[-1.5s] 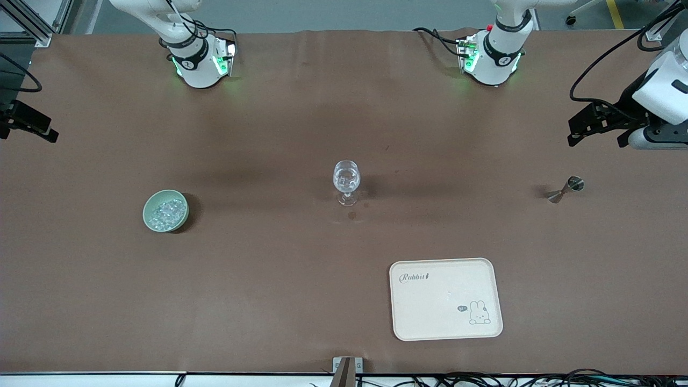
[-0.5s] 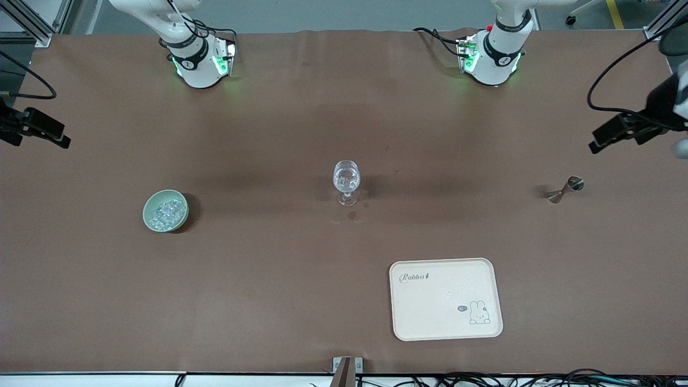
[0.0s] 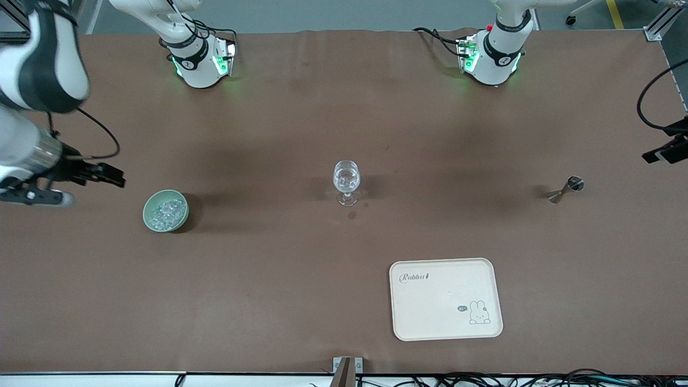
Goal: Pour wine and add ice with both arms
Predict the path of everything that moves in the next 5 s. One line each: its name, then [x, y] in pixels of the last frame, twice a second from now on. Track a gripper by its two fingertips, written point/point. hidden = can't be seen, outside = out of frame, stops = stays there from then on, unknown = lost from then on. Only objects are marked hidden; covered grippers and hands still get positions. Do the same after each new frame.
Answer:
robot's left gripper: [645, 158]/[664, 134] [655, 182]/[650, 152] [613, 206]/[604, 176] [603, 205]/[594, 178] [589, 206]/[581, 181] [566, 207]/[556, 184] [565, 203]/[558, 187] [564, 201]/[557, 186] [567, 199]/[560, 185] stops
robot's right gripper: [83, 180]/[119, 182] [135, 202]/[165, 203] [150, 205]/[176, 205] [154, 208]/[175, 208] [155, 209]/[175, 210] [158, 210]/[172, 210] [160, 211]/[168, 211] [156, 210]/[164, 211] [102, 192]/[112, 192] [54, 163]/[66, 163] [43, 159]/[56, 160]

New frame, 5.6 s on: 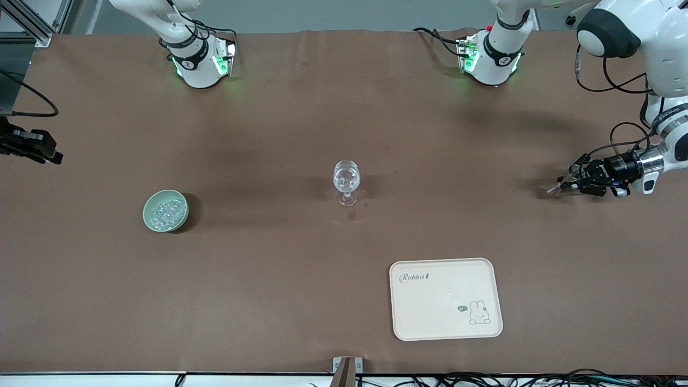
metal jigger: [563, 183] [557, 184] [545, 178] [500, 177] [447, 174] [410, 177] [390, 177] [372, 176] [367, 174] [364, 175] [361, 177]
robot's left gripper: [562, 186]/[559, 180] [556, 190]/[554, 184] [545, 181]/[543, 175] [490, 183]/[490, 176] [445, 181]/[446, 174] [404, 188]/[404, 180] [382, 188]/[383, 181] [375, 187]/[376, 180] [369, 183]/[371, 177] [369, 183]/[371, 176] [364, 184]/[366, 178]

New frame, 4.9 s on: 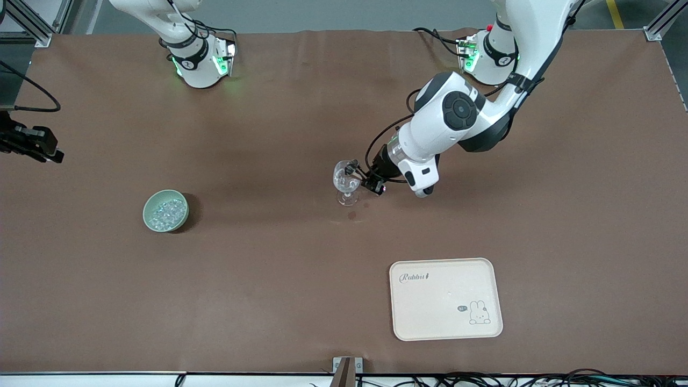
metal jigger: [361, 176] [362, 177] [362, 178] [362, 178] [371, 177] [411, 219] [445, 259] [456, 272] [468, 284] [474, 290] [473, 288]
robot's left gripper: [364, 184]/[366, 178] [363, 184]/[365, 178] [363, 184]/[365, 178] [363, 185]/[365, 179] [370, 184]/[371, 177] [413, 230]/[412, 222] [456, 280]/[453, 272] [467, 297]/[464, 290] [471, 300]/[467, 293] [470, 295]/[467, 288] [480, 294]/[471, 277]
robot's right gripper: [47, 158]/[60, 158] [46, 158]/[59, 158] [46, 158]/[59, 158] [45, 158]/[58, 159] [45, 158]/[58, 159] [45, 158]/[58, 159] [48, 159]/[61, 159] [71, 154]/[83, 154] [160, 159]/[172, 158] [251, 171]/[262, 171] [313, 162]/[323, 163]

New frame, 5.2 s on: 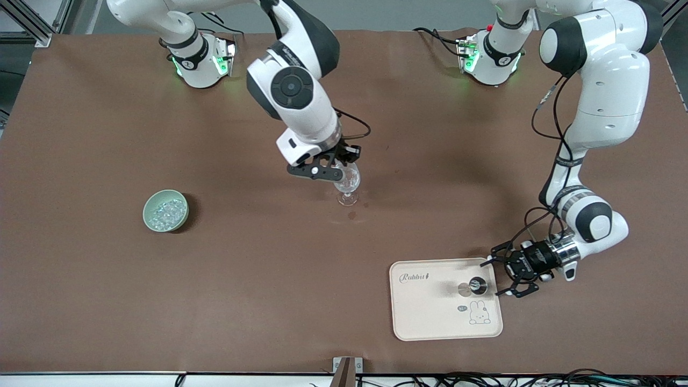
robot's left gripper: [495, 294]/[482, 269] [522, 273]/[515, 243] [592, 281]/[584, 249] [642, 253]/[638, 226] [625, 180]/[663, 176] [607, 125]/[656, 128] [573, 110]/[621, 117] [572, 134]/[621, 140] [572, 137]/[621, 143] [572, 135]/[620, 141] [574, 124]/[623, 129]
robot's right gripper: [334, 161]/[343, 162] [347, 166]/[356, 168] [340, 170]/[350, 172] [339, 167]/[348, 169] [338, 167]/[349, 168] [331, 168]/[352, 172] [257, 184]/[293, 194] [146, 173]/[185, 186] [43, 143]/[86, 154] [20, 139]/[66, 147] [18, 150]/[64, 156]

